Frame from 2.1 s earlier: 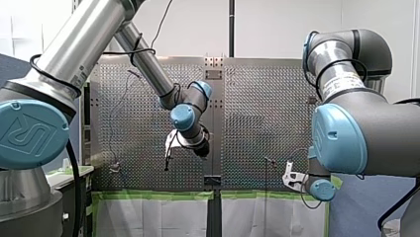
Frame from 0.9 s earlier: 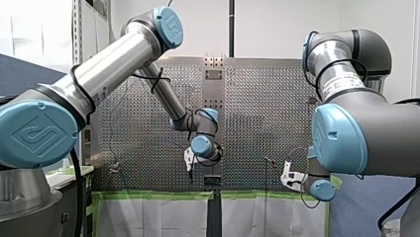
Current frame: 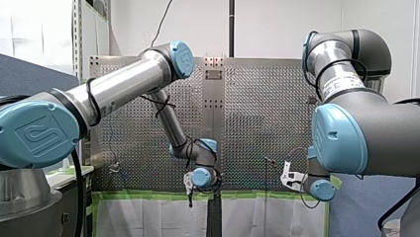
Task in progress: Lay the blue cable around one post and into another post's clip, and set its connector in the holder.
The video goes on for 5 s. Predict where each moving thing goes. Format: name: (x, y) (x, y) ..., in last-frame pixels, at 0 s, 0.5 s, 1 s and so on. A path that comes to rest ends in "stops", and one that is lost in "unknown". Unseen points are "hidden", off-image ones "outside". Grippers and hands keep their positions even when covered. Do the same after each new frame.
blue cable: (194, 158) (195, 164) stops
robot's left gripper: (215, 177) (215, 191) (214, 194) (218, 183) (217, 180) (213, 180) (212, 180) (213, 180) stops

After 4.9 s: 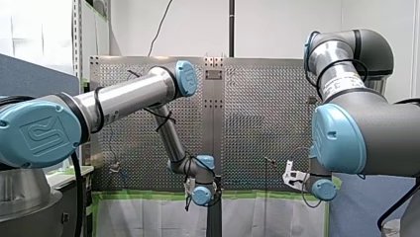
robot's right gripper: (300, 178) (300, 178) (300, 178) (301, 177) (301, 178) (301, 177) (303, 177) (305, 178) (308, 177) (312, 177) (312, 177)

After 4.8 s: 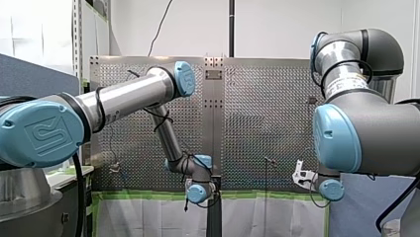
blue cable: (200, 168) (201, 169) (202, 170) (203, 170) (204, 171) (205, 172) (207, 173) (208, 174) (209, 174) (210, 174) (213, 174)
robot's left gripper: (218, 185) (220, 186) (221, 187) (221, 187) (221, 187) (223, 189) (229, 189) (225, 188) (225, 188) (227, 185) (237, 180)
robot's right gripper: (312, 177) (314, 177) (317, 178) (317, 178) (317, 178) (317, 176) (317, 176) (316, 176) (318, 177) (318, 177) (320, 174)

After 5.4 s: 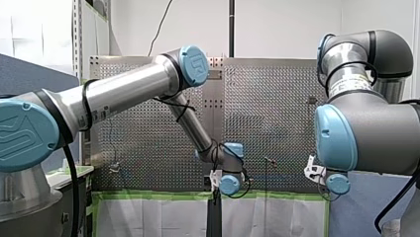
robot's left gripper: (243, 173) (243, 167) (244, 166) (243, 164) (245, 166) (247, 165) (248, 157) (245, 156) (240, 156) (238, 165) (242, 163)
robot's right gripper: (327, 173) (331, 171) (330, 169) (328, 167) (328, 169) (326, 169) (328, 158) (328, 156) (329, 154) (328, 168) (329, 166)

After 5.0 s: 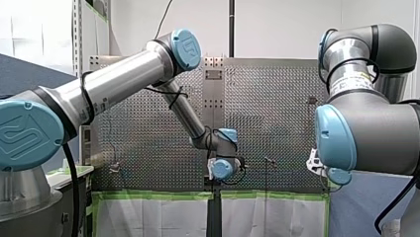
robot's left gripper: (242, 163) (249, 158) (249, 152) (247, 148) (246, 153) (245, 158) (255, 160) (246, 157) (243, 161) stops
robot's right gripper: (329, 166) (330, 156) (330, 152) (329, 147) (327, 147) (327, 147) (328, 147) (327, 147) (327, 147) (333, 146) (337, 151)

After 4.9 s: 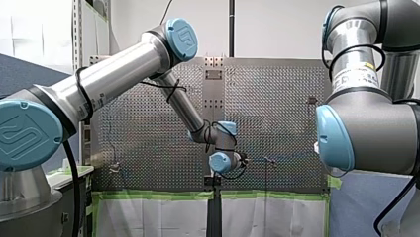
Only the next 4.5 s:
robot's left gripper: (244, 160) (241, 166) (236, 167) (233, 166) (232, 172) (232, 169) (234, 172) (241, 169) (244, 168) (243, 163)
robot's right gripper: (338, 150) (333, 154) (332, 157) (331, 158) stops

